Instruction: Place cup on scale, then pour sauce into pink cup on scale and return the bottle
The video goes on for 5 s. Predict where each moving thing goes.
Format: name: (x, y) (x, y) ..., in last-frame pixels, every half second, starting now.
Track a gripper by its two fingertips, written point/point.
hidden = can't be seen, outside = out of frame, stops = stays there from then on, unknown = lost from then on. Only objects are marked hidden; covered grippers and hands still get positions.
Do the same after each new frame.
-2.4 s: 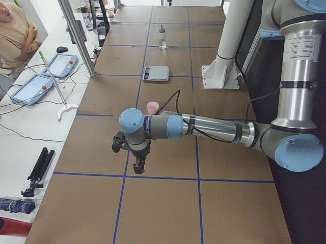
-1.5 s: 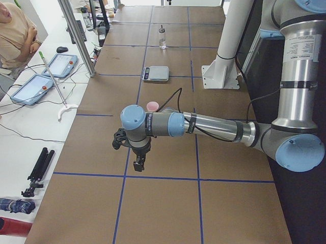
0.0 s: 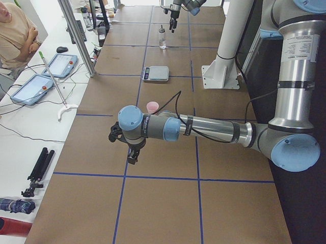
pink cup: (153, 109) hidden hidden hidden hidden (153, 109) (153, 109) (153, 105) (153, 93) (154, 76) (155, 70)
robot's left gripper: (136, 160)/(143, 143) (136, 158)/(144, 141) (139, 137)/(146, 123) (148, 118)/(153, 105) (150, 114)/(154, 103) (150, 116)/(154, 106) (152, 116)/(154, 111) (152, 109)/(153, 109) (151, 90)/(151, 89) (155, 75)/(155, 75) (157, 70)/(157, 69)

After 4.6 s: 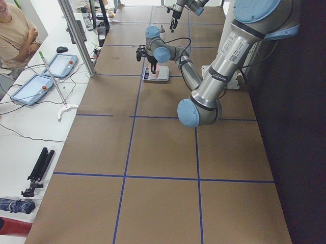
robot's left gripper: (155, 72)/(155, 72) (158, 69)/(158, 68) (156, 67)/(156, 67) (157, 68)/(157, 68) (157, 68)/(157, 68) (158, 68)/(158, 68) (158, 68)/(158, 68) (158, 68)/(158, 66) (157, 63)/(158, 58) (152, 64)/(153, 58) (151, 68)/(152, 62)

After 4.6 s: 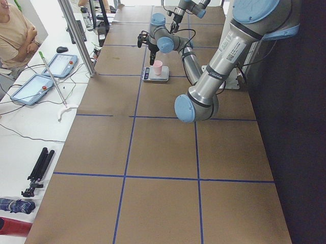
robot's right gripper: (174, 37)/(171, 34) (174, 38)/(171, 34) (172, 38)/(170, 34) (171, 38)/(169, 33) (169, 39)/(167, 35) (168, 40)/(167, 35) (168, 42)/(167, 38) (167, 44)/(166, 39) (167, 44)/(166, 39) (165, 42)/(165, 37) (164, 43)/(164, 37)

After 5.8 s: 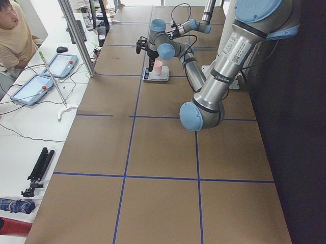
robot's left gripper: (150, 72)/(151, 65) (151, 71)/(152, 64) (151, 69)/(152, 62) (151, 71)/(152, 63) (148, 77)/(150, 69) (146, 79)/(148, 72) (147, 79)/(149, 72) (148, 79)/(150, 72) (148, 79)/(150, 71) (149, 77)/(151, 70) (150, 77)/(152, 69)
robot's right gripper: (162, 44)/(162, 38) (161, 43)/(161, 39) (160, 41)/(160, 37) (157, 43)/(157, 38) (155, 50)/(154, 43) (158, 50)/(157, 42) (160, 49)/(158, 41) (159, 50)/(157, 43) (158, 49)/(156, 43) (157, 47)/(155, 41) (156, 47)/(154, 41)

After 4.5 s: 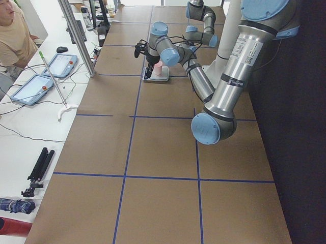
robot's right gripper: (157, 47)/(155, 41) (156, 47)/(154, 41) (156, 47)/(153, 41) (156, 46)/(153, 41) (156, 45)/(154, 38) (156, 47)/(155, 39) (156, 45)/(155, 37) (154, 42)/(154, 35) stops

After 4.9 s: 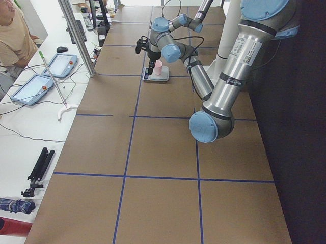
clear glass sauce bottle: (152, 34) hidden hidden hidden hidden hidden hidden hidden hidden hidden (159, 40)
robot's left gripper: (150, 74)/(152, 67) (150, 75)/(152, 67) (150, 75)/(152, 67) (150, 74)/(152, 67) (150, 74)/(152, 66) (151, 74)/(153, 66) (151, 74)/(153, 67) (150, 75)/(152, 68) (148, 77)/(150, 70) (138, 91)/(142, 84) (119, 123)/(126, 115)
robot's right gripper: (153, 41)/(154, 37) (155, 42)/(156, 38) (156, 43)/(157, 39) (156, 44)/(157, 40) (157, 45)/(158, 40) (161, 46)/(161, 41) (167, 44)/(167, 38) (172, 42)/(171, 36) (171, 35)/(169, 29) (164, 22)/(162, 16) (156, 6)/(153, 1)

